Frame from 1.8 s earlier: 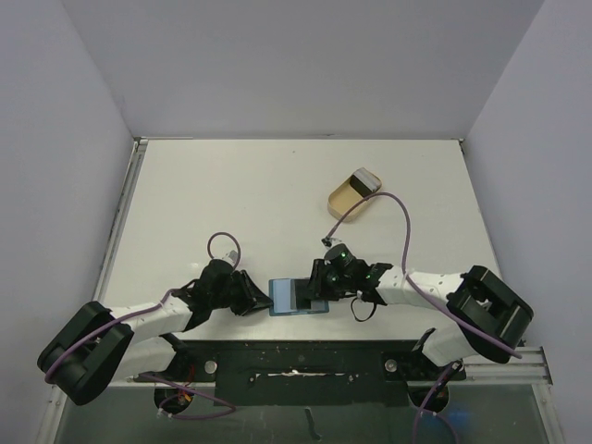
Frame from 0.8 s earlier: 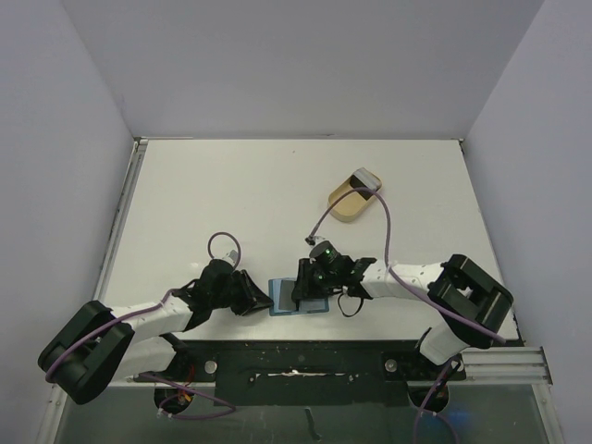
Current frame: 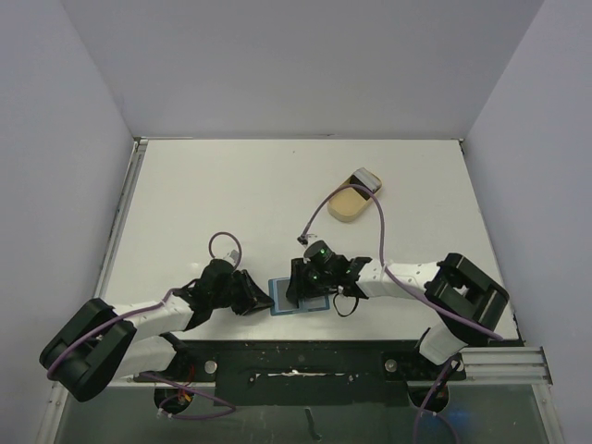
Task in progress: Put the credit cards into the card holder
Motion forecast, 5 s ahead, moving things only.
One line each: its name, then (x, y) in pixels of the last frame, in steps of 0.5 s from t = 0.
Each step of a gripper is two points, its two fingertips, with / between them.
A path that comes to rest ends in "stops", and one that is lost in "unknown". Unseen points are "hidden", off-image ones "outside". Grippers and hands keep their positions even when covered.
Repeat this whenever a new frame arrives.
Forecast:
tan oval card tray: (354, 196) (354, 196) (354, 196) (354, 196) (354, 196) (354, 196) (354, 196) (356, 195) (359, 191) (363, 188) (364, 188)
robot's left gripper: (271, 304)/(273, 302) (271, 304)/(274, 302) (264, 299)/(269, 296) (258, 285)/(271, 280) (255, 279)/(270, 276) (250, 277)/(265, 274) (249, 276)/(264, 272) (249, 276)/(263, 272) (249, 277)/(263, 273) (252, 280)/(265, 275) (259, 272)/(269, 266)
robot's right gripper: (287, 295)/(295, 294) (286, 295)/(293, 294) (283, 291)/(293, 289) (316, 229)/(330, 227) (358, 185)/(372, 180) (359, 185)/(371, 178) (365, 186)/(375, 179) (367, 185)/(374, 180) (368, 179)/(369, 178) (361, 182)/(361, 182) (334, 213)/(334, 213)

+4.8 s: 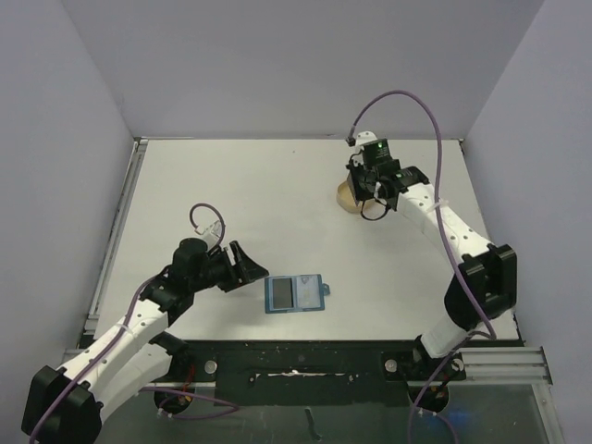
dark credit card: (352, 186) (331, 203) (309, 219) (290, 235) (285, 243) (285, 250) (286, 269) (289, 284) (291, 290) stops
robot's left gripper: (256, 277)/(267, 272) (263, 261)/(272, 254) (271, 240)/(274, 234) (274, 240)/(275, 236) (276, 240)/(276, 240) (276, 246)/(276, 246) (278, 265)/(278, 265) (283, 278)/(283, 278) (286, 284)/(286, 284) stops
robot's right gripper: (355, 191)/(355, 191) (313, 236)/(313, 236) (306, 237)/(306, 237) (296, 239)/(296, 239) (292, 246)/(292, 246) (301, 253)/(307, 254) (320, 265)/(330, 265) (310, 278)/(317, 276) (315, 287)/(320, 286) stops

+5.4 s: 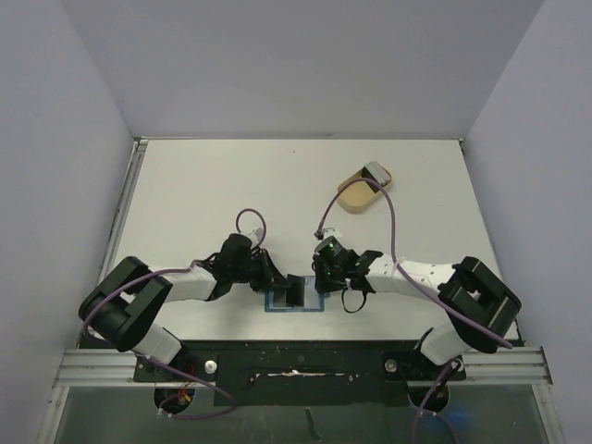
robot's left gripper: (290, 285)/(290, 285) (294, 287)/(294, 287) (292, 285)/(296, 283) (296, 286)/(300, 285) (299, 288)/(303, 286) (295, 286)/(301, 284) (294, 289)/(301, 286) (299, 292)/(306, 289) (291, 282)/(299, 278) (272, 280)/(281, 275) (269, 287)/(278, 281)
robot's right gripper: (317, 287)/(319, 287) (320, 289)/(323, 289) (322, 289)/(327, 289) (322, 293)/(325, 294) (318, 292)/(321, 292) (320, 290)/(326, 291) (318, 294)/(326, 295) (318, 297)/(325, 298) (321, 290)/(331, 291) (302, 282)/(308, 282) (289, 288)/(293, 288)

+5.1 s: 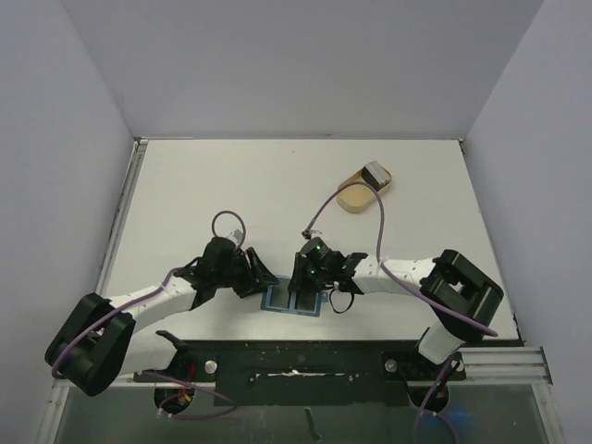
robot's left gripper: (269, 287)/(278, 281) (270, 287)/(279, 281) (272, 288)/(281, 281) (282, 286)/(290, 280) (300, 292)/(308, 287) (288, 284)/(302, 278) (260, 271)/(277, 266) (251, 272)/(269, 268) stops
robot's right gripper: (289, 289)/(293, 289) (290, 290)/(291, 290) (290, 290)/(291, 290) (290, 284)/(297, 284) (323, 251)/(333, 252) (342, 221)/(357, 220) (364, 186)/(380, 182) (366, 175)/(380, 169) (372, 179)/(384, 173) (376, 178)/(383, 173) (379, 176)/(381, 175)

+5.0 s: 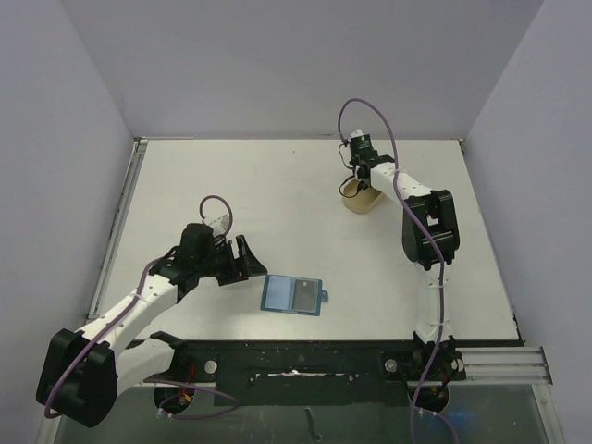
blue card holder: (291, 295) (291, 295) (291, 295) (292, 295) (296, 295) (300, 294) (302, 294) stops
dark credit card: (305, 296) (305, 296) (305, 296) (306, 296) (310, 295) (314, 294) (315, 294) (315, 294) (315, 291) stops
dark credit card: hidden hidden hidden hidden hidden (321, 250) (312, 269) (308, 285) (306, 288) stops
robot's left gripper: (250, 276)/(266, 271) (247, 279)/(264, 273) (246, 281)/(263, 274) (247, 284)/(261, 277) (254, 295)/(263, 289) (272, 300)/(275, 298) (279, 295)/(279, 295) stops
robot's right gripper: (378, 176)/(381, 175) (379, 177)/(380, 176) (379, 174)/(380, 174) (376, 176)/(376, 176) (366, 184)/(366, 184) (334, 231)/(334, 231) (316, 271)/(316, 271) (312, 288)/(312, 288) (310, 291)/(310, 291) (313, 295)/(313, 295) (314, 295)/(315, 296)

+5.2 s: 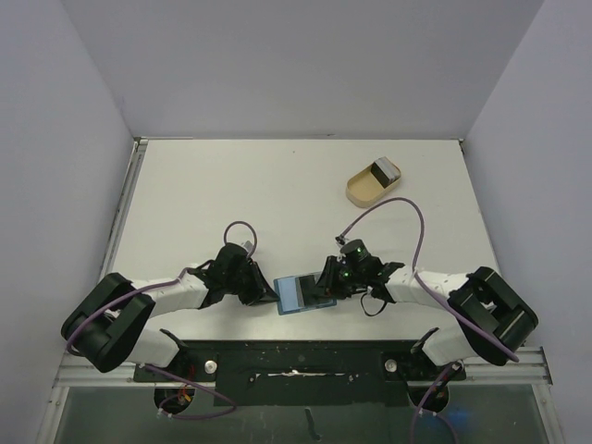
dark credit card: (309, 290) (309, 290) (303, 291) (295, 293) stops
robot's left gripper: (277, 298)/(278, 298) (278, 298)/(278, 298) (278, 298)/(279, 297) (278, 297)/(279, 297) (272, 294)/(276, 292) (261, 275)/(279, 268) (253, 263)/(274, 261) stops
robot's right gripper: (312, 294)/(314, 295) (312, 289)/(319, 291) (302, 288)/(309, 289) (294, 292)/(302, 292) (293, 289)/(300, 289) (321, 217)/(331, 217) (373, 173)/(385, 170) (380, 172)/(390, 166) (384, 170)/(395, 163) (381, 175)/(393, 168) (384, 173)/(390, 169)

